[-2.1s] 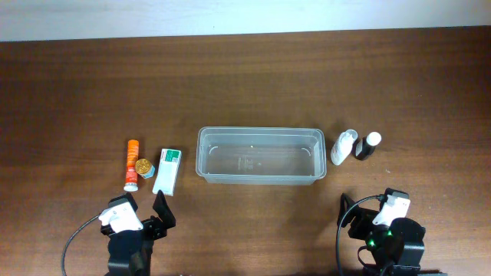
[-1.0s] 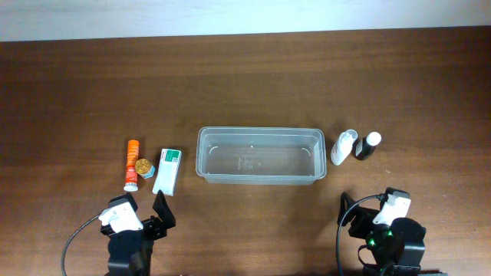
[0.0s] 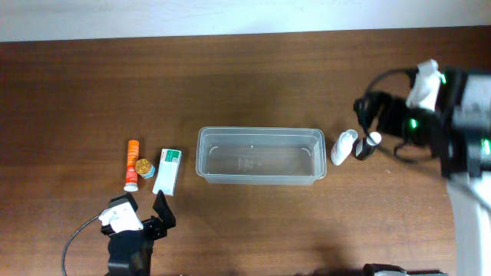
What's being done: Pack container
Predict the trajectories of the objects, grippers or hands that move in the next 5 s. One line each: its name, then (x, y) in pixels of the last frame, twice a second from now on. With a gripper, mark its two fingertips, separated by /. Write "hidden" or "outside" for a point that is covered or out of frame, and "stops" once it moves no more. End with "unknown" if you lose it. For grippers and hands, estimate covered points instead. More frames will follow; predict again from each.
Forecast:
white plastic bottle: (344, 147) (344, 147) (344, 147) (343, 149) (338, 107) (311, 144) (307, 150) stops
robot's right gripper: (356, 103)/(393, 114) (329, 131)/(356, 138) (337, 134)/(354, 138) (342, 138)/(348, 139) (337, 100)/(342, 101) (308, 138)/(313, 139) (297, 145)/(314, 147) (325, 110)/(361, 116) (364, 131)/(389, 139) (361, 139)/(380, 145) (365, 141)/(372, 144)

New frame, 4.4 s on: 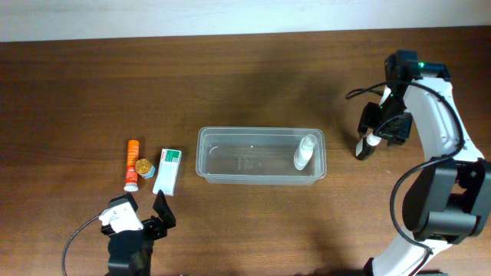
dark bottle with white cap: (367, 146) (367, 146) (364, 123) (323, 137) (282, 151) (287, 153) stops
robot's left gripper: (125, 205)/(160, 193) (125, 205)/(160, 193) (125, 205)/(160, 193) (125, 205)/(160, 193) (125, 205)/(160, 193) (125, 205)/(160, 193) (125, 205)/(160, 193) (124, 204)/(160, 191) (107, 196)/(148, 182) (92, 148)/(137, 136) (83, 160)/(124, 147)
robot's right gripper: (362, 137)/(382, 144) (364, 140)/(372, 142) (364, 119)/(368, 121) (301, 121)/(306, 121) (278, 147)/(283, 147) (278, 148)/(293, 149) (287, 115)/(320, 122) (357, 95)/(393, 113) (371, 107)/(405, 127) stops

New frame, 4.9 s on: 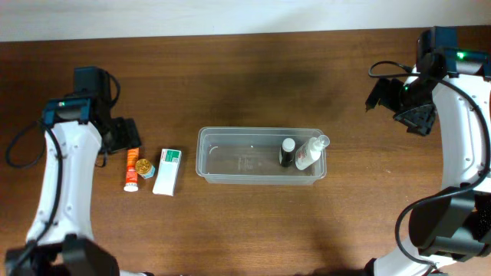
orange tube: (132, 166) (131, 166) (130, 162) (126, 144) (122, 126) (128, 115) (171, 128) (215, 141) (251, 150) (253, 147) (253, 142)
robot's left gripper: (86, 156)/(128, 144) (101, 159)/(139, 153) (113, 160)/(148, 157) (120, 160)/(143, 159) (127, 162)/(133, 162) (138, 93)/(147, 95) (233, 116)/(237, 123) (247, 143)/(248, 151) (258, 146)/(258, 154) (261, 139)/(261, 156) (256, 127)/(262, 160)

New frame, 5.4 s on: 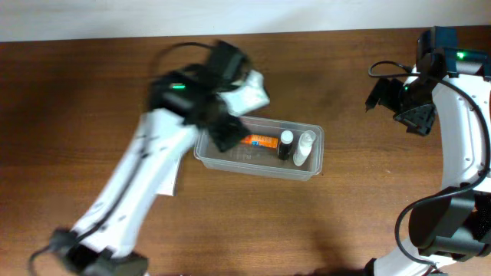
small jar with gold lid: hidden (143, 175) (143, 175) (143, 175) (155, 154) (176, 120) hidden hidden hidden hidden (217, 138)
robot's left gripper: (210, 100)/(234, 135) (113, 148)/(151, 147) (127, 167)/(153, 164) (134, 177)/(155, 174) (138, 180)/(151, 178) (152, 116)/(167, 117) (221, 123)/(233, 126) (212, 133)/(225, 136) (212, 132)/(224, 136) (211, 132)/(227, 137) (185, 110)/(205, 114)

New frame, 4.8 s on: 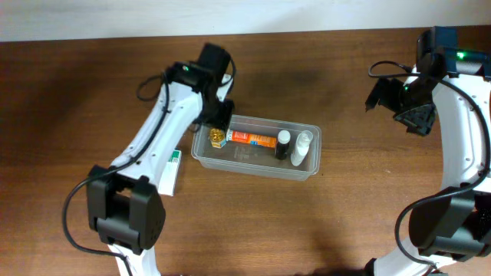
white and green box: (167, 172) (167, 172) (168, 172) (169, 174) (170, 179) (170, 179) (172, 181) (168, 167) (203, 133) (233, 140) (239, 148)
robot's left gripper: (208, 119)/(226, 124) (114, 114)/(147, 113) (144, 163)/(170, 162) (153, 170)/(174, 170) (142, 167)/(165, 165) (162, 163)/(186, 167) (164, 174)/(187, 177) (165, 173)/(180, 175) (193, 112)/(206, 123) (243, 130)/(244, 147) (243, 137)/(242, 158)

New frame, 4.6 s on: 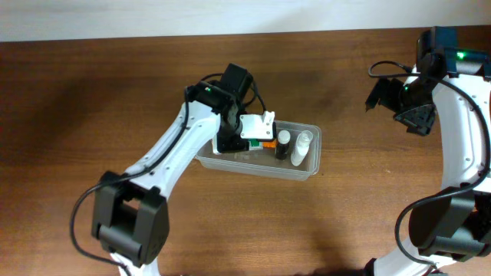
white and green box: (238, 143) (239, 149) (241, 155) stops
robot's left gripper: (243, 133)/(243, 150) (241, 137)/(242, 160) (199, 70)/(218, 98) (68, 96)/(127, 103) (69, 101)/(127, 107) (69, 101)/(127, 107) (69, 101)/(127, 107) (69, 101)/(127, 107) (69, 101)/(127, 107) (69, 101)/(127, 107) (70, 109)/(129, 116)
robot's right gripper: (368, 107)/(403, 128) (368, 107)/(403, 128) (368, 107)/(403, 128) (368, 107)/(402, 127) (327, 125)/(370, 132) (379, 188)/(400, 194) (404, 164)/(443, 186) (379, 182)/(415, 200) (368, 190)/(402, 206) stops

